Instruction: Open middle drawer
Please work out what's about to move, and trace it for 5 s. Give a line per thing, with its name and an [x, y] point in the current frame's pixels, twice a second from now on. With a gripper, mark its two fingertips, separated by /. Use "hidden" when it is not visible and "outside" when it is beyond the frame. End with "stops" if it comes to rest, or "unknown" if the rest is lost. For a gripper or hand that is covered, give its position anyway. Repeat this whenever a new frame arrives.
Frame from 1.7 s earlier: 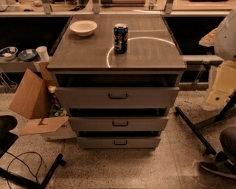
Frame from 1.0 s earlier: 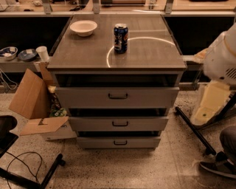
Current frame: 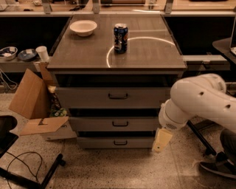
gray drawer with black handle: [119, 120] [119, 120] [119, 120] [119, 120] [119, 120] [119, 120] [119, 121] [119, 123] [119, 125] stops
robot gripper with yellow fingers: [155, 152]/[162, 107] [151, 153]/[158, 112] [147, 152]/[155, 115] [147, 149]/[151, 117] [145, 147]/[148, 118] [144, 146]/[147, 119] [143, 143]/[145, 123] [144, 137]/[145, 129] [145, 135]/[146, 130] stops

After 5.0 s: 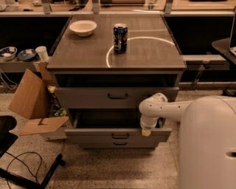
robot gripper with yellow fingers: [146, 136]/[146, 131] [143, 140]/[145, 128] [143, 144]/[146, 124] [144, 149]/[147, 123] [147, 157]/[150, 128] [147, 168]/[150, 143] [147, 179]/[150, 158] [147, 178]/[149, 148] [146, 170]/[148, 137] [143, 162]/[147, 132] [145, 162]/[149, 137]

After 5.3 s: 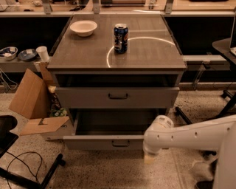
gray drawer with black handle: [118, 130] [118, 131] [118, 131] [118, 131] [118, 131] [118, 131] [118, 131] [119, 134] [119, 136] [119, 138] [119, 140]
robot gripper with yellow fingers: [148, 164]/[150, 143] [151, 173]/[153, 158] [150, 175]/[153, 153] [145, 171]/[149, 141] [140, 165]/[144, 134] [140, 161]/[143, 138] [139, 157]/[142, 142] [142, 153]/[143, 147] [144, 156]/[145, 151] [146, 159]/[147, 154] [147, 162]/[148, 157]

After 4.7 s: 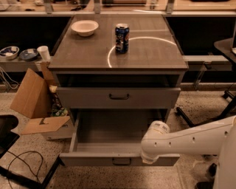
gray drawer with black handle: [119, 139] [119, 140] [119, 141] [119, 141] [119, 141] [119, 141] [119, 141] [119, 141] [119, 142] [119, 144] [119, 145]
robot gripper with yellow fingers: [147, 161]/[148, 156] [148, 163]/[148, 158] [148, 164]/[149, 159] [148, 165]/[149, 160] [148, 165]/[149, 160] [148, 172]/[149, 157] [147, 185]/[150, 148] [147, 187]/[150, 150] [148, 188]/[151, 158] [148, 188]/[151, 166] [150, 182]/[151, 168]

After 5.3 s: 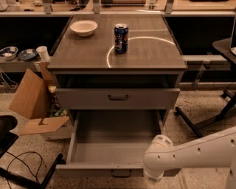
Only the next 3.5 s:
robot gripper with yellow fingers: [151, 178]/[152, 169] [152, 178]/[153, 171] [152, 179]/[153, 172] [152, 182]/[153, 175] [152, 183]/[153, 176] [151, 188]/[153, 169] [152, 188]/[155, 158] [165, 188]/[168, 147]

